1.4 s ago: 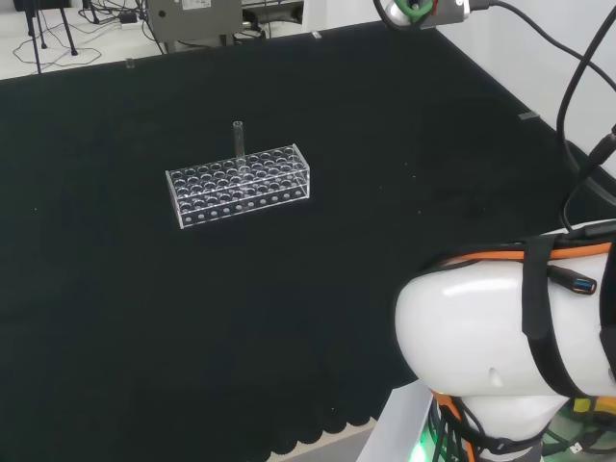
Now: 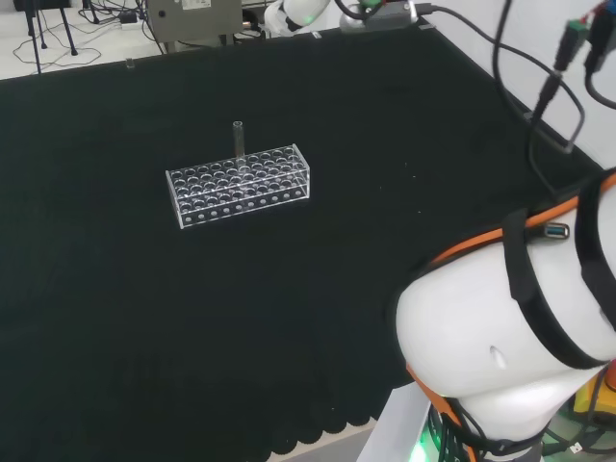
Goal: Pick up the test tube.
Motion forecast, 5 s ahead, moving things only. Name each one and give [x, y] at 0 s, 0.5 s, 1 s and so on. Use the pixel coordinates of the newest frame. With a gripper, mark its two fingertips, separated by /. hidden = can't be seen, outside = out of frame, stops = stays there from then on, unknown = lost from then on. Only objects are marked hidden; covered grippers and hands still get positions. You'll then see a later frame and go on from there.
robot gripper with white fingertips: [271, 30]/[269, 0] [250, 42]/[249, 0] [236, 57]/[235, 12] [229, 74]/[225, 35] [229, 89]/[226, 57] [235, 114]/[231, 86] [240, 128]/[236, 102] [238, 138]/[235, 114] [234, 142]/[231, 120] [235, 145]/[232, 126] [238, 145]/[234, 131]

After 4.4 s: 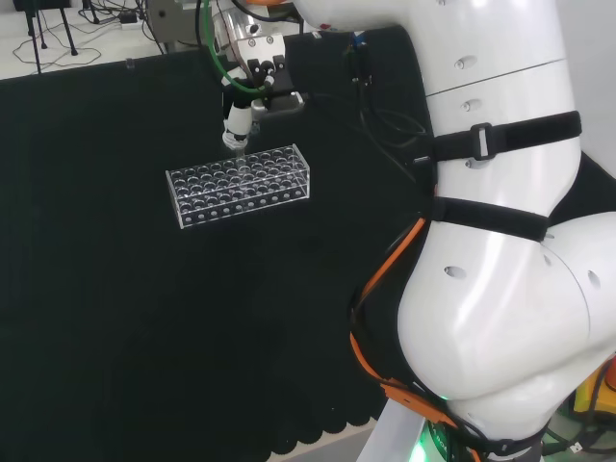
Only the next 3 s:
clear test tube: [241, 156] [242, 158] [240, 155] [239, 150] [238, 144] [237, 131] [238, 113]
robot gripper with white fingertips: [235, 144]/[231, 125] [238, 146]/[234, 132] [237, 141]/[233, 130] [236, 134]/[232, 124] [235, 128]/[231, 118] [235, 114]/[231, 103] [237, 95]/[233, 84]

